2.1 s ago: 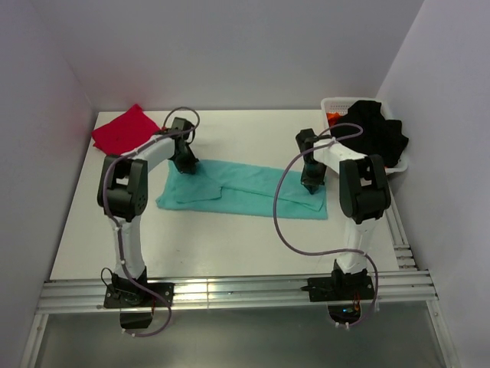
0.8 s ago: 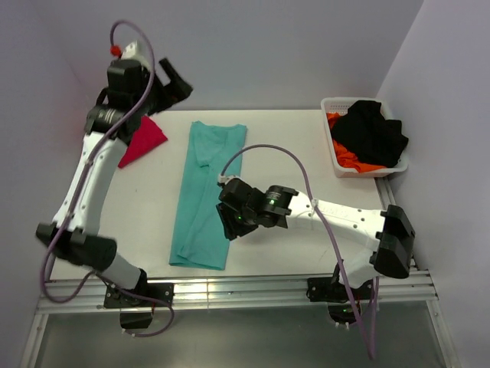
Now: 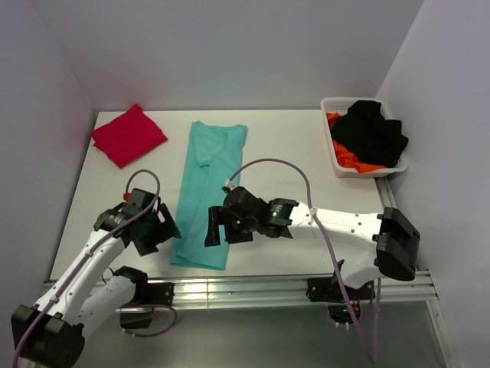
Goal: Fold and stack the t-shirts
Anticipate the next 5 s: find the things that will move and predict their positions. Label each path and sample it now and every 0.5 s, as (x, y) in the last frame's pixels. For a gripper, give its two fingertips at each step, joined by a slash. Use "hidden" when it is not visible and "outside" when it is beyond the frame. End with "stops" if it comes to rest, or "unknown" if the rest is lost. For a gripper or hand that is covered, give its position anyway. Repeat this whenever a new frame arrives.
teal t-shirt: (208, 195) (208, 195) (208, 195) (208, 195) (208, 195) (208, 196) (209, 197) (210, 197) (215, 195) (215, 180) (215, 177)
robot's left gripper: (158, 249)/(180, 236) (163, 263)/(184, 247) (170, 265)/(185, 250) (178, 256)/(182, 253) (179, 254)/(181, 252) (179, 255)/(181, 254) (180, 255)/(182, 254) (182, 254)/(183, 253) (190, 249)/(191, 248) (203, 214)/(204, 213) (192, 195)/(194, 195)
robot's right gripper: (206, 244)/(228, 241) (217, 236)/(239, 237) (224, 238)/(245, 239) (222, 243)/(241, 247) (206, 271)/(224, 273) (201, 267)/(218, 270) (213, 264)/(229, 267) (223, 265)/(223, 265) (235, 257)/(235, 257) (238, 213)/(238, 213) (234, 197)/(234, 197)

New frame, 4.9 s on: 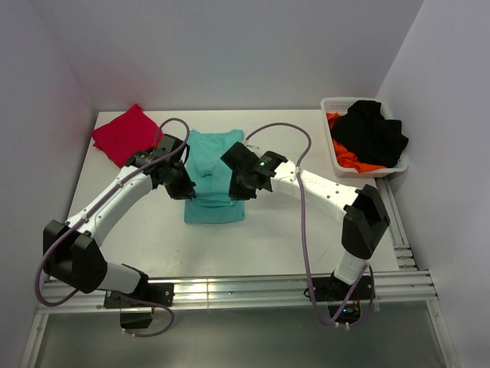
teal t-shirt: (215, 177) (215, 177) (215, 177) (215, 177) (215, 177) (215, 177) (221, 181) (228, 193) (231, 198) (232, 192) (232, 192)
robot's left gripper: (193, 196)/(194, 195) (179, 180)/(201, 168) (164, 180)/(186, 166) (168, 233)/(188, 217) (180, 226)/(198, 209) (191, 217)/(195, 214) (194, 219)/(194, 218) (193, 218)/(193, 218) (197, 205)/(197, 205) (191, 161)/(211, 147) (172, 181)/(193, 167)
robot's right gripper: (235, 197)/(235, 197) (224, 171)/(248, 177) (247, 178)/(272, 185) (235, 207)/(257, 214) (230, 207)/(248, 214) (239, 213)/(239, 213) (246, 216)/(246, 216) (262, 220)/(262, 220) (265, 214)/(265, 214) (245, 136)/(267, 145) (266, 179)/(290, 188)

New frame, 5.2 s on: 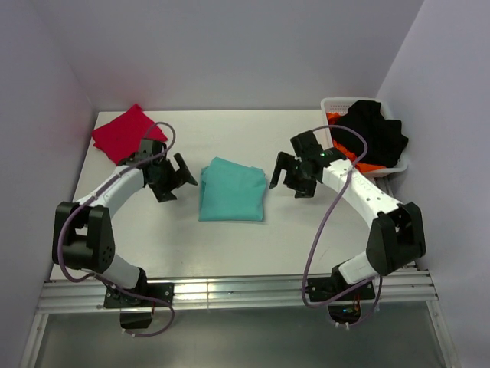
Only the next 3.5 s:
teal t-shirt: (232, 192) (232, 192) (234, 191) (217, 165) (179, 126) (139, 136) stops
robot's left gripper: (176, 197)/(196, 184) (192, 198)/(208, 184) (214, 188)/(215, 187) (209, 161)/(209, 161) (165, 107)/(165, 107) (93, 125)/(105, 106) (106, 142)/(120, 122) (116, 154)/(139, 138)
robot's right gripper: (271, 187)/(295, 195) (281, 197)/(305, 207) (295, 207)/(320, 218) (300, 212)/(325, 224) (305, 221)/(330, 233) (307, 225)/(332, 237) (305, 223)/(329, 235) (301, 212)/(325, 222)

